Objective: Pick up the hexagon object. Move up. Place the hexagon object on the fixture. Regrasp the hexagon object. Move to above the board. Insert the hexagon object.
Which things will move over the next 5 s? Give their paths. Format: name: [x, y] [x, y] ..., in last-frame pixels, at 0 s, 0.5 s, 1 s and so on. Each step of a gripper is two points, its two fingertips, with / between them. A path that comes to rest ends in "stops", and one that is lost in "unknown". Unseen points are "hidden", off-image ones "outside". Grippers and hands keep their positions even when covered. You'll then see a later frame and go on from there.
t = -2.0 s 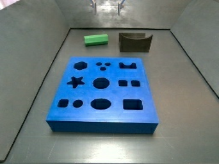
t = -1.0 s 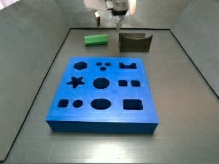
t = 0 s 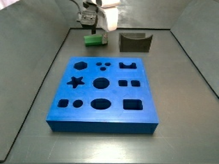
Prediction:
green hexagonal peg: [96, 40] [96, 40] [95, 39] [96, 38] [97, 37] [97, 26] [96, 16] [96, 4] [99, 6] [108, 13] [116, 14]
gripper: [104, 43]/[95, 35] [100, 45]/[94, 37] [98, 42]/[95, 39] [99, 42]/[96, 38] [99, 40]/[97, 36] [98, 30]/[96, 26] [99, 19]/[96, 16] [98, 4]/[94, 2] [104, 10]/[98, 7] [114, 16]/[106, 14] [122, 19]/[112, 18]

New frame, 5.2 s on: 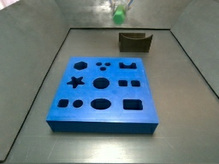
green hexagonal peg: [119, 15] [131, 1] [135, 3] [136, 13] [135, 28] [135, 34] stops
gripper: [126, 16]/[116, 15] [136, 3]/[126, 3] [141, 2]/[131, 2] [140, 16]/[131, 16] [140, 31]/[131, 31] [140, 36]/[131, 36] [147, 29]/[127, 29] [150, 15]/[129, 14] [154, 5]/[131, 3] [158, 2]/outside [156, 2]/outside

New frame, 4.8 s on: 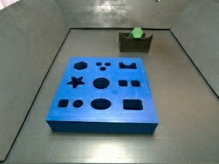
green hexagonal peg: [136, 35] [136, 35] [136, 35] [136, 35] [136, 35] [136, 35] [136, 35] [136, 35] [135, 33] [135, 22] [136, 8]
gripper: [157, 2]/outside [156, 1]/outside outside outside outside [149, 5]/[126, 4] [146, 20]/[125, 20] [144, 33]/[124, 33] [139, 37]/[130, 37] [140, 25]/[131, 24] [142, 8]/[132, 7]

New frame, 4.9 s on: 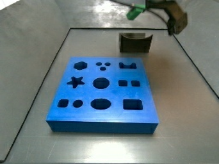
green hexagonal peg: [136, 11] [135, 0] hidden hidden hidden hidden hidden hidden [104, 1] [109, 11] [104, 26]
gripper: [142, 12]/[132, 11] outside outside outside outside outside outside outside outside [122, 3]/outside [113, 23]/[100, 17]

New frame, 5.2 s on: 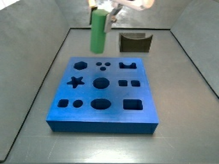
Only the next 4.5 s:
green hexagonal peg: [99, 31] [89, 42] [80, 46] [73, 49] [76, 48] [80, 48] [81, 48] [81, 53] [81, 57] [80, 60]
gripper: [107, 31]/[95, 26] [97, 42]/[86, 37] [85, 49]/[75, 44] [80, 48]/[68, 44] [85, 49]/[74, 45] [89, 45]/[77, 42] [89, 47]/[78, 44] [88, 51]/[77, 48] [87, 59]/[77, 56] [86, 62]/[76, 59]

